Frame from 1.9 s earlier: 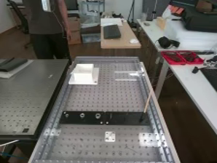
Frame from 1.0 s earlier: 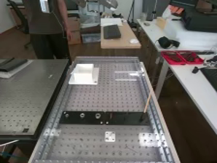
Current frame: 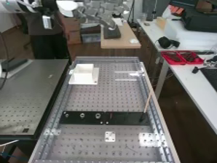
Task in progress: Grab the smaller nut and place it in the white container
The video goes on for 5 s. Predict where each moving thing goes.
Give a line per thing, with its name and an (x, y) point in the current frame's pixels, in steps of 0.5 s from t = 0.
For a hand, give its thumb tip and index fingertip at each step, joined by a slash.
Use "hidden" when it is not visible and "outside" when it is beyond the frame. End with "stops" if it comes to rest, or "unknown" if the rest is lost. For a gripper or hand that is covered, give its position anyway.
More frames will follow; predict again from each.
five-fingered robot hand: (114, 28)/(127, 12) (102, 47)/(116, 33) (89, 72)/(102, 59) (74, 100)/(88, 89) (71, 119)/(84, 107) (71, 126)/(84, 115) (73, 128)/(86, 117) (76, 129)/(87, 118) (77, 130)/(88, 119) (78, 131)/(89, 120) (80, 132)/(90, 120)
human hand in dark glove on the left: outside outside outside (30, 25)/(35, 21) (30, 30)/(34, 27) (30, 34)/(34, 31) (31, 36)/(34, 33) (31, 38)/(35, 35) stops

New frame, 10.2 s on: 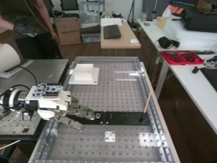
five-fingered robot hand: (84, 129)/(94, 118) (91, 104)/(99, 93) (99, 74)/(103, 66) (102, 67)/(104, 60) (103, 65)/(104, 58) (106, 64)/(110, 55) (112, 62)/(123, 49) (116, 58)/(131, 43) (116, 53)/(134, 36) (116, 50)/(135, 33) (118, 51)/(137, 34)
human hand in dark glove on the left: (33, 36)/(37, 34) (37, 26)/(41, 23) (45, 20)/(49, 17) outside outside outside outside outside outside (117, 37)/(121, 35) (117, 37)/(121, 35)

